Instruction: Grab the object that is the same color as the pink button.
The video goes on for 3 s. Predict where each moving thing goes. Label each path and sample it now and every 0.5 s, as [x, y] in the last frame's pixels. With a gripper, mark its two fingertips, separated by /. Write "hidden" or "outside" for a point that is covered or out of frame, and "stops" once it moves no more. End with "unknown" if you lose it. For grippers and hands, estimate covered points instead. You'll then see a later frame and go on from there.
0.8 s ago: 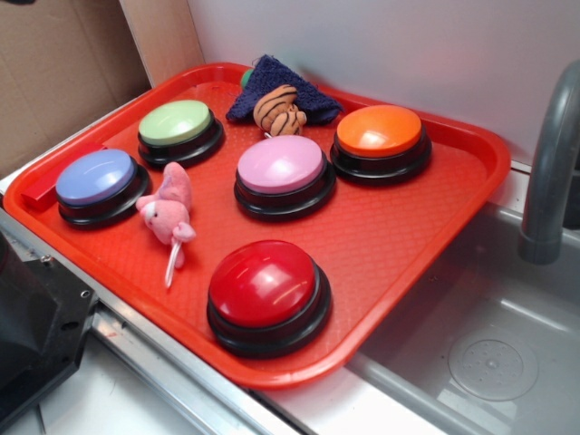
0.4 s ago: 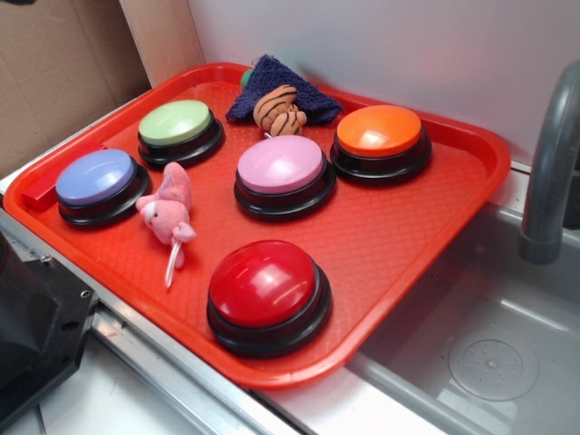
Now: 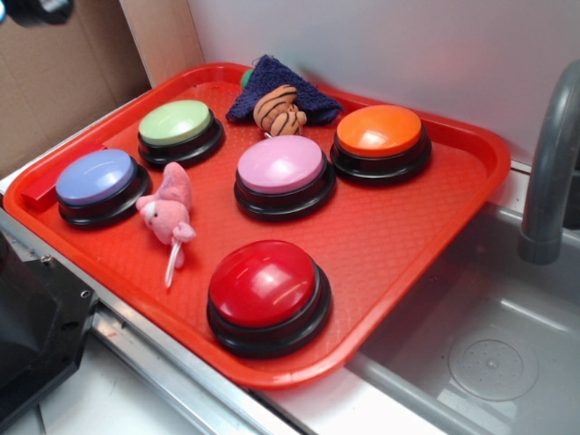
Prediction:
pink plush toy: [169, 211] [169, 211] [169, 211] [169, 211] [158, 195] [145, 174] [138, 161]
robot's right gripper: [10, 34]/[63, 30] [67, 113]/[136, 100] [115, 179]/[186, 162] [136, 223]/[204, 206] [148, 237]/[207, 221] [143, 214]/[190, 208] [135, 133]/[175, 138]

